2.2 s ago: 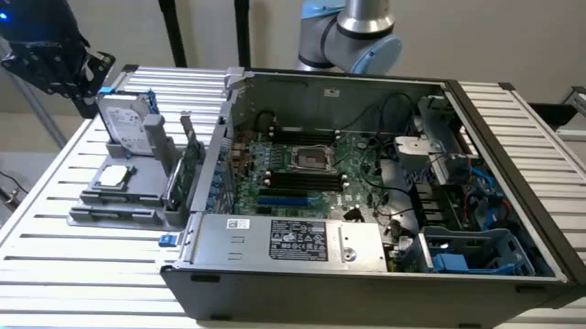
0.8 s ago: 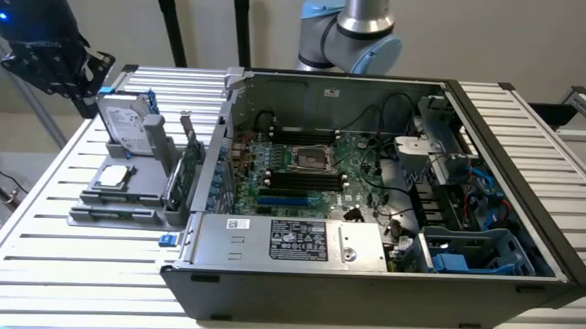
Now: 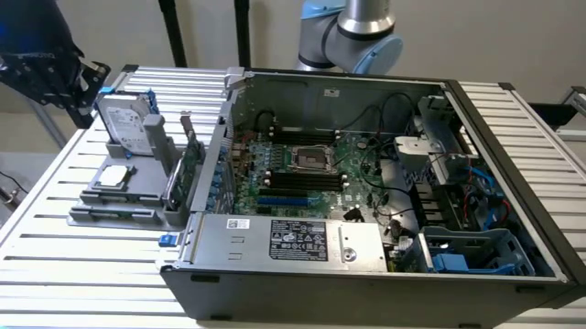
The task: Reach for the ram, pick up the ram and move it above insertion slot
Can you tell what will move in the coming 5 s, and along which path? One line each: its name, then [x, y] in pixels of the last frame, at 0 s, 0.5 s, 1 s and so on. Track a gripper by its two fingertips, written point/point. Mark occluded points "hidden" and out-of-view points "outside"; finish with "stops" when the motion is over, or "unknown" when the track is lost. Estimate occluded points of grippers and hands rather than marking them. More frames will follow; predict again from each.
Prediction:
gripper: [88, 124]/[87, 124] [87, 131]/[86, 131] [88, 135]/[87, 135] stops

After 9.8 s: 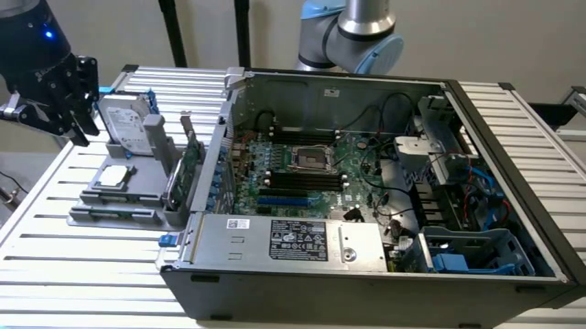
gripper: [92, 137]/[86, 144] [94, 139]/[85, 149] [97, 144]/[88, 154] [99, 149]/[90, 159] [100, 154]/[92, 164] [102, 160]/[94, 170] [104, 165]/[96, 175] [105, 171]/[97, 181] [106, 176]/[99, 187] [107, 181]/[100, 192] [109, 187]/[102, 197]

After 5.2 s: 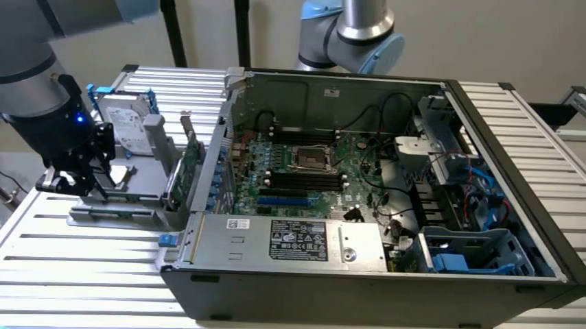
gripper: [109, 188]/[102, 199] [111, 193]/[104, 204] [112, 198]/[105, 208] [114, 201]/[107, 212] [115, 204]/[109, 215] [117, 206]/[111, 217] stops

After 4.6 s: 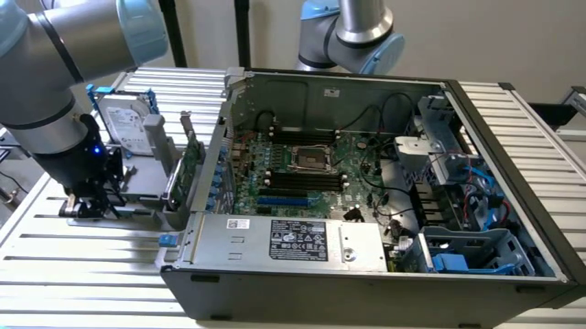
green RAM module: [114, 213] [114, 213] [114, 213] [114, 213] [114, 212] [114, 212] [113, 211] [113, 210] [111, 208] [109, 203] [106, 198]
gripper: [119, 208]/[114, 219] [120, 208]/[114, 219] [120, 208]/[115, 219] [120, 208]/[115, 219] [117, 212]/[115, 215] [116, 213]/[115, 214] [116, 213]/[115, 214] [116, 212]/[115, 213] [114, 210]/[114, 211] [112, 206]/[111, 208] [108, 200]/[108, 202]

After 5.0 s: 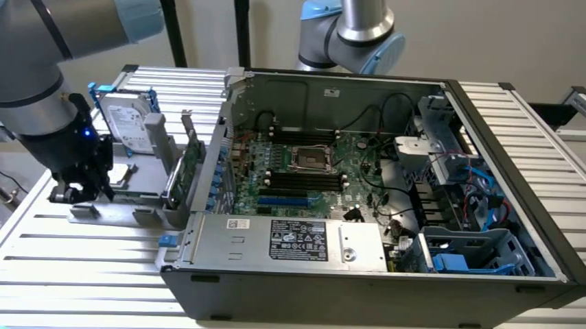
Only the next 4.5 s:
green RAM module: [106, 198] [104, 192] [102, 184] [100, 174] [100, 163] [103, 153] [106, 144] [109, 135] [115, 126] [130, 124]
gripper: [108, 200]/[108, 202] [104, 193]/[104, 194] [102, 184]/[101, 185] [102, 174]/[101, 176] [103, 163]/[102, 165] [105, 152]/[104, 154] [107, 140]/[106, 142] [114, 131]/[113, 133] [125, 126]/[124, 128] [138, 123]/[138, 124]

